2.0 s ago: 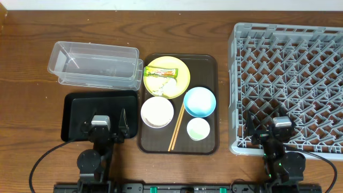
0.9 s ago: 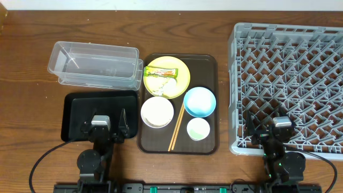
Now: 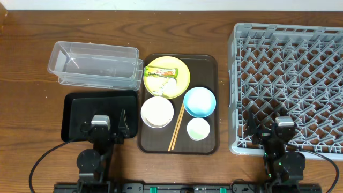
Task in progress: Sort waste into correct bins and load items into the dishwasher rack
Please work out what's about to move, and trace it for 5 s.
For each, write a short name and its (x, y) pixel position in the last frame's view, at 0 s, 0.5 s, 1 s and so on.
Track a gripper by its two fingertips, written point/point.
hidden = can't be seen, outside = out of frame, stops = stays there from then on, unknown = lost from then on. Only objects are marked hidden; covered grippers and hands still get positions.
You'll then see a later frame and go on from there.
crumpled white napkin: (166, 87) (166, 87) (166, 87) (166, 87) (166, 87) (166, 87) hidden (123, 50) (116, 61) (113, 67) (113, 67)
robot's left gripper: (98, 110)/(123, 111) (100, 109)/(126, 109) (107, 110)/(131, 109) (125, 75)/(148, 77) (157, 76)/(174, 83) (161, 83)/(170, 87) (166, 83)/(166, 83) (126, 53)/(128, 53) (126, 55)/(141, 58) (158, 60)/(172, 73) (159, 66)/(174, 81)
robot's right gripper: (249, 111)/(279, 109) (256, 105)/(287, 105) (253, 100)/(283, 100) stops

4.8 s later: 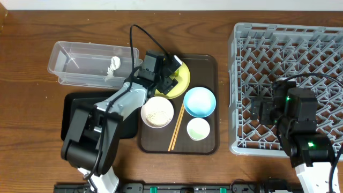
yellow-green snack wrapper: (162, 72) hidden hidden hidden (100, 66) (102, 70) stops
pinkish-white bowl: (157, 112) (157, 112) (157, 112) (157, 112) (157, 112) (157, 112) (157, 112) (157, 112) (157, 113) (144, 110) (130, 108)
rice leftovers: (157, 116) (157, 116) (157, 116) (157, 116) (157, 116) (157, 116) (157, 116) (157, 116) (157, 116) (144, 115) (128, 113)
robot's left gripper: (159, 65)/(173, 80) (159, 67)/(174, 82) (163, 78)/(166, 80) (153, 55)/(153, 55) (92, 60)/(105, 50) (102, 73)/(121, 60) (152, 93)/(174, 93) (164, 112)/(177, 112) (171, 116)/(174, 116) (169, 112)/(170, 112) (141, 104)/(142, 104)

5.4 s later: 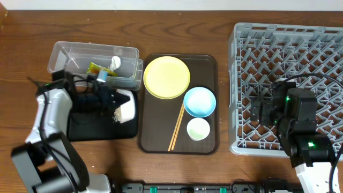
pinkish-white bowl: (124, 106) (121, 104) (117, 102) (115, 101) (115, 101) (115, 103) (117, 102) (138, 99) (155, 111) (157, 115) (156, 116)
rice leftovers: (118, 113) (115, 116) (112, 119) stops
robot's left gripper: (128, 99)/(128, 98) (112, 95)/(112, 95) (111, 92)/(110, 91) (111, 92)/(111, 92) (111, 92)/(111, 91) (111, 93)/(111, 93) (118, 97)/(118, 97) (147, 100)/(147, 100) (170, 121)/(171, 122) (163, 120)/(172, 125) (175, 111)/(186, 117)

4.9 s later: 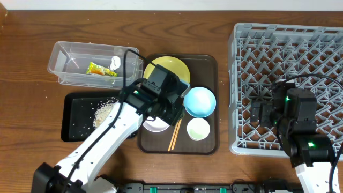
pale green-white cup: (198, 129) (194, 120) (186, 104) (180, 77) (199, 74) (206, 81) (206, 81) (214, 73) (255, 68) (289, 101) (296, 123)
robot's left gripper: (173, 110)/(184, 116) (186, 121)/(195, 126) (187, 126)/(187, 126) (169, 68)/(170, 67) (196, 80)/(197, 80) (200, 84)/(200, 84) (200, 85)/(200, 85) (177, 85)/(188, 83) (128, 84)/(144, 80) (111, 91)/(130, 86) (110, 92)/(129, 86)
robot's right gripper: (252, 102)/(282, 102) (252, 102)/(282, 103) (252, 103)/(282, 103) (239, 96)/(266, 93) (208, 99)/(224, 85) (204, 98)/(209, 76) (205, 92)/(208, 79) (214, 79)/(221, 70) (253, 69)/(266, 70) (302, 103)/(320, 110) (292, 119)/(308, 126)

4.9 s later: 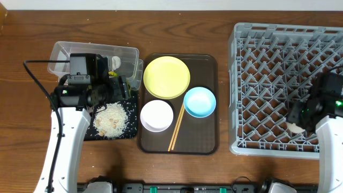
light blue bowl: (199, 102) (199, 102) (199, 102) (199, 102) (200, 101) (205, 86) (240, 48) (283, 30) (291, 34) (279, 41) (270, 46)
robot's left gripper: (110, 92)/(130, 86) (109, 92)/(130, 87) (108, 100)/(131, 94) (100, 109)/(124, 100) stops
robot's right gripper: (293, 118)/(310, 125) (284, 109)/(313, 123) (256, 68)/(279, 71) (207, 86)/(224, 81) (206, 97)/(214, 95) (214, 91)/(214, 91) (263, 37)/(263, 37) (309, 28)/(309, 28) (300, 39)/(300, 39) (288, 42)/(288, 42) (273, 54)/(274, 54)

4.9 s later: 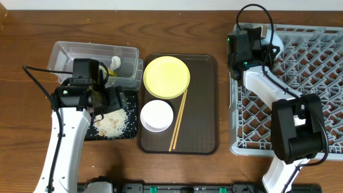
pinkish-white bowl: (156, 116) (156, 116) (156, 116) (156, 116) (165, 105) (221, 67) (278, 51) (316, 58) (317, 53) (298, 54) hidden
light blue bowl: (270, 46) hidden hidden (260, 54) stops
robot's left gripper: (100, 108)/(123, 100) (100, 108)/(123, 100) (94, 114)/(117, 103) (81, 119)/(103, 105) stops
robot's right gripper: (277, 50)/(277, 50) (253, 55)/(270, 54) (196, 65)/(213, 60) (167, 109)/(177, 105) (176, 107)/(176, 107) (237, 55)/(237, 55) (334, 45)/(334, 45) (336, 57)/(336, 57) (325, 58)/(327, 58) (294, 63)/(302, 62) (275, 47)/(293, 48)

